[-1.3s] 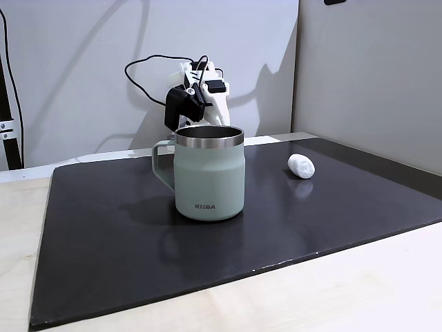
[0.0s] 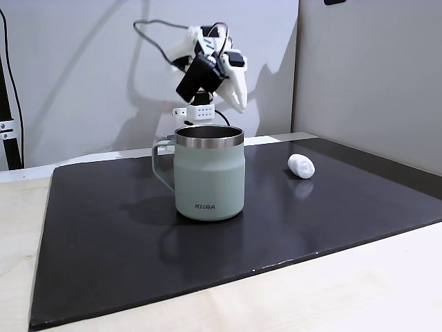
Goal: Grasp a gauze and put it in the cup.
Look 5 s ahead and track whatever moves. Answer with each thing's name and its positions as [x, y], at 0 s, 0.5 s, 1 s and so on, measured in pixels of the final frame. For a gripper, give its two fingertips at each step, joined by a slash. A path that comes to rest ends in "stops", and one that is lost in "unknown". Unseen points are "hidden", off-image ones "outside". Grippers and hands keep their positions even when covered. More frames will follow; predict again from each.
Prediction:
white gauze roll: [301, 166] [301, 166] [301, 166] [301, 166] [299, 166] [294, 165] [294, 151] [286, 109] [252, 77] [213, 84] hidden
white robot gripper: [241, 113]/[244, 108] [247, 128]/[272, 123] [257, 145]/[296, 144] [272, 156]/[315, 157] [282, 161]/[320, 162] [283, 167]/[305, 167] [286, 154]/[304, 154] [278, 113]/[298, 109] [244, 83]/[265, 76] [208, 95]/[226, 86] [207, 106]/[227, 93]

